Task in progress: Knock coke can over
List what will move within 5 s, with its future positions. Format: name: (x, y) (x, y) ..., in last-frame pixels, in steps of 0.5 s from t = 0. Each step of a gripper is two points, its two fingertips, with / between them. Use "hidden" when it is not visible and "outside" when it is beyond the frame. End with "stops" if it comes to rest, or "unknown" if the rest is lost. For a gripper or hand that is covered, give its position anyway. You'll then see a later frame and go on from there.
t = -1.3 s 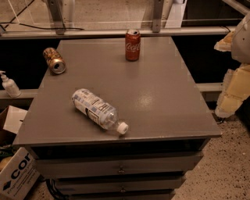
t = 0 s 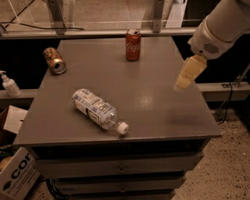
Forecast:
red coke can: (133, 45) (133, 45) (133, 45) (133, 45) (133, 45) (133, 45) (133, 45) (133, 45) (133, 45) (129, 46) (126, 46)
robot gripper: (179, 90)/(176, 88) (166, 83)/(164, 81) (158, 78)/(157, 76) (152, 74)/(151, 72) (145, 68)/(144, 65) (137, 63)/(136, 60) (132, 59)/(131, 56) (128, 54)/(128, 52) (124, 51)/(124, 48) (121, 51)/(121, 48) (118, 50)/(118, 48)

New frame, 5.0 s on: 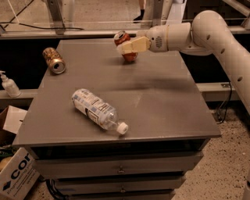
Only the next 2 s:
red coke can: (126, 46) (116, 51) (107, 55) stops
robot gripper: (118, 50)/(118, 48) (117, 49)/(117, 46) (116, 48)/(116, 45) (123, 57)/(123, 54) (134, 64)/(134, 61)

